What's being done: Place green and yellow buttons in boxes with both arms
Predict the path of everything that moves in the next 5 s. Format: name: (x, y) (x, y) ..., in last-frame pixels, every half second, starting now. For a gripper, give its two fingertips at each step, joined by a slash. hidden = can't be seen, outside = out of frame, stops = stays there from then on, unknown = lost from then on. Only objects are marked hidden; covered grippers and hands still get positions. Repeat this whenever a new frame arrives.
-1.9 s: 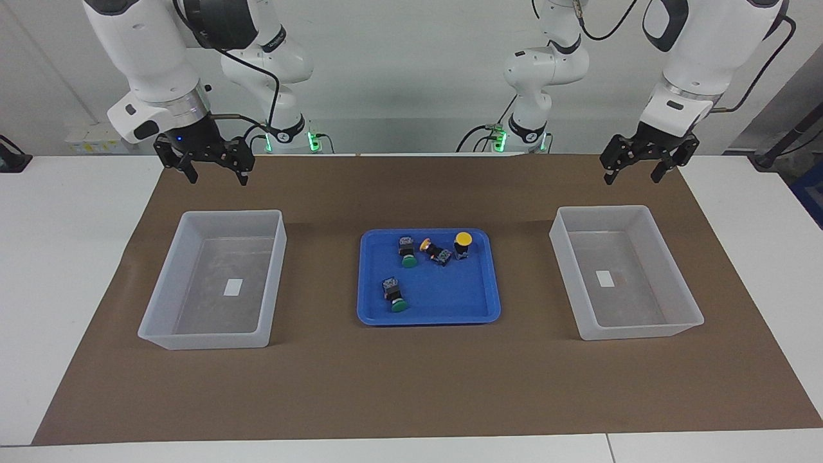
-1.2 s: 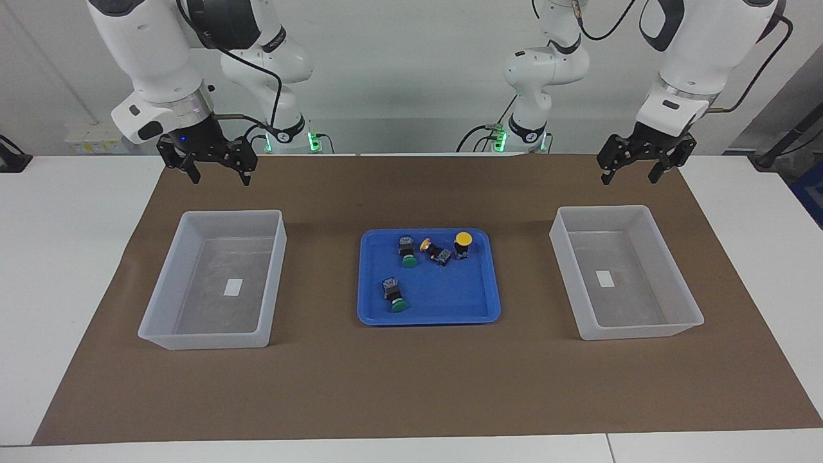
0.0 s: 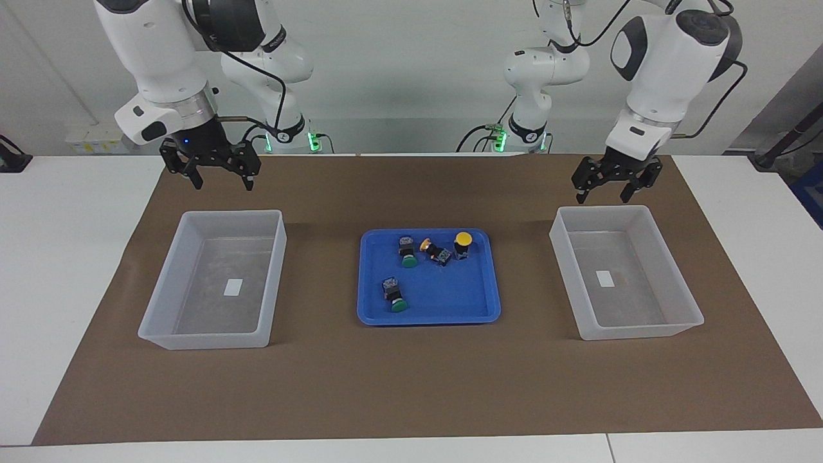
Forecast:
green push button: (395, 295) (395, 295) (395, 295) (395, 295) (395, 295) (395, 295) (395, 295) (384, 292) (331, 287) (241, 280) (219, 290)
yellow push button: (462, 246) (462, 246) (462, 246) (462, 246) (462, 246) (462, 246) (462, 246) (462, 246) (476, 252) (504, 263) (584, 279)
robot's left gripper: (594, 195)/(635, 193) (521, 219)/(559, 216) (485, 243)/(520, 239) (467, 242)/(500, 237) (453, 246)/(485, 240) (455, 251)/(478, 246) (456, 249)/(473, 245) (455, 247)/(467, 245) (456, 250)/(468, 247) (482, 260)/(495, 256) (562, 282)/(575, 278)
robot's right gripper: (201, 184)/(247, 186) (239, 212)/(283, 214) (275, 247)/(317, 249) (324, 272)/(364, 270) (353, 292)/(391, 286) (373, 301)/(408, 293) (382, 301)/(399, 296) (361, 294)/(377, 291) (295, 277)/(313, 276) (233, 278)/(251, 278) (206, 288)/(224, 288)

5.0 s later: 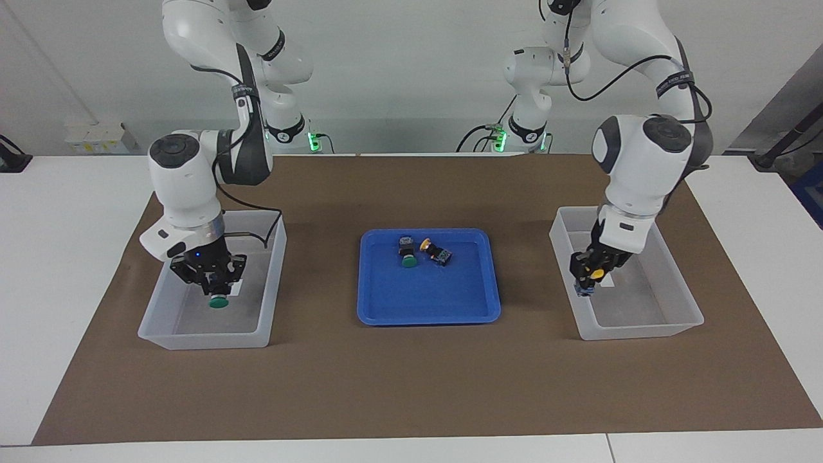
green push button: (217, 291) (230, 303) (239, 305) stops
green push button: (408, 252) (408, 252) (408, 252) (408, 252) (408, 252) (408, 252) (408, 252) (408, 252) (408, 252) (401, 255) (359, 255)
yellow push button: (590, 280) (632, 280) (609, 279) stops
robot's left gripper: (569, 283)/(582, 279) (626, 280)/(640, 277) (604, 281)/(617, 278) (593, 280)/(615, 275) (608, 266)/(641, 260) (549, 263)/(579, 254) (494, 263)/(515, 248) (466, 261)/(480, 245) (441, 265)/(454, 250) (436, 267)/(446, 255) (439, 267)/(446, 259)
robot's right gripper: (207, 290)/(225, 290) (223, 306)/(240, 305) (226, 306)/(247, 305) (204, 291)/(246, 290) (260, 261)/(303, 262) (321, 259)/(361, 259) (360, 256)/(397, 253) (379, 257)/(412, 255) (394, 256)/(420, 254) (395, 260)/(407, 259) (357, 259)/(369, 259)

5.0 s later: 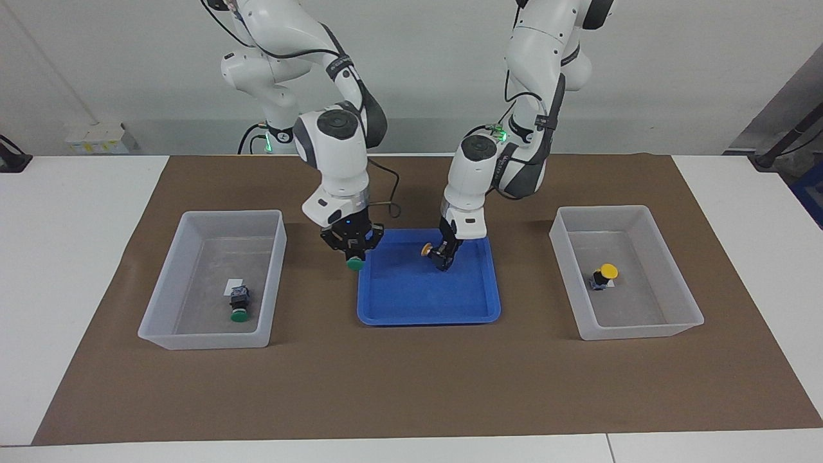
green push button: (355, 255) (314, 255) (221, 266) (210, 286) (215, 308) stops
yellow push button: (436, 256) (449, 262) (542, 259) (596, 252) (627, 252) (618, 256) stops
robot's left gripper: (439, 268)/(446, 259) (466, 280)/(473, 270) (544, 276)/(553, 265) (606, 268)/(620, 261) (627, 265)/(641, 263) (614, 268)/(627, 266) (609, 266)/(632, 263) (623, 246)/(656, 243) (628, 218)/(667, 217) (616, 193)/(661, 192) (611, 194)/(656, 194)
robot's right gripper: (352, 259)/(364, 258) (277, 261)/(291, 260) (214, 270)/(229, 269) (203, 297)/(217, 295) (207, 314)/(222, 312) (206, 313)/(220, 311) (193, 313)/(231, 306) (180, 287)/(225, 285) (187, 241)/(233, 243) (185, 204)/(231, 207) (184, 197)/(230, 200)

